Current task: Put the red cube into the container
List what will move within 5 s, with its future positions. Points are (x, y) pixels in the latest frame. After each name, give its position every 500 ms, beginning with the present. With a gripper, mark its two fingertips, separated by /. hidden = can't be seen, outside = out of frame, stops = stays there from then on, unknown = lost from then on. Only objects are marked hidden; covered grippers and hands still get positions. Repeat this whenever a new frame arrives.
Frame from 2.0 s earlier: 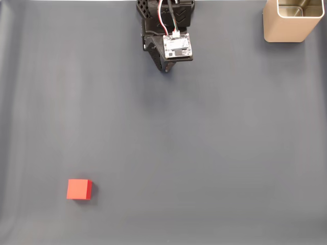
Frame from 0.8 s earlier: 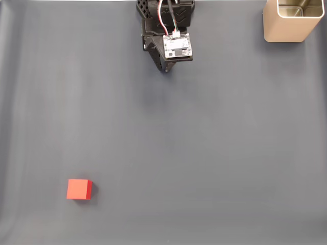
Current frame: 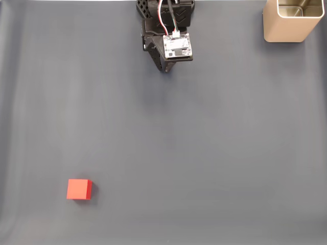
gripper: (163, 64)/(163, 64) (163, 64)/(163, 64) (164, 64)/(164, 64) (162, 97)/(162, 97) (138, 108)/(138, 108) (101, 128)/(106, 129) (74, 155)/(98, 160) (59, 171)/(106, 182) (60, 183)/(107, 195) (66, 187)/(112, 199) (63, 192)/(99, 202)

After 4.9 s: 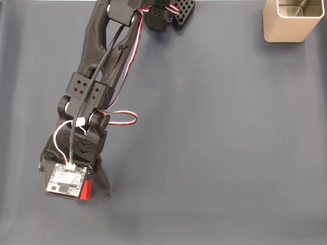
red cube: (79, 189) (78, 189) (78, 188) (115, 187) (226, 136) (264, 69) (289, 17) (293, 0) (302, 0) (310, 0) (303, 3)
gripper: (64, 191)/(102, 202) (63, 193)/(85, 199) (68, 192)/(81, 196) (102, 192)/(116, 195) (208, 151)/(223, 148) (268, 80)/(279, 72) (284, 16)/(290, 5) outside outside outside outside

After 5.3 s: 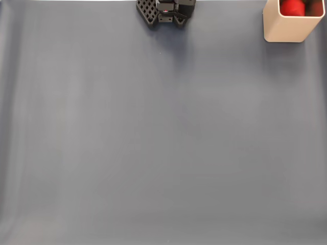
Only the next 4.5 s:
gripper: outside outside outside (302, 17)/(305, 14) (237, 75)/(237, 75) (167, 95)/(167, 95) (164, 90)/(164, 90) (163, 66)/(163, 66) stops

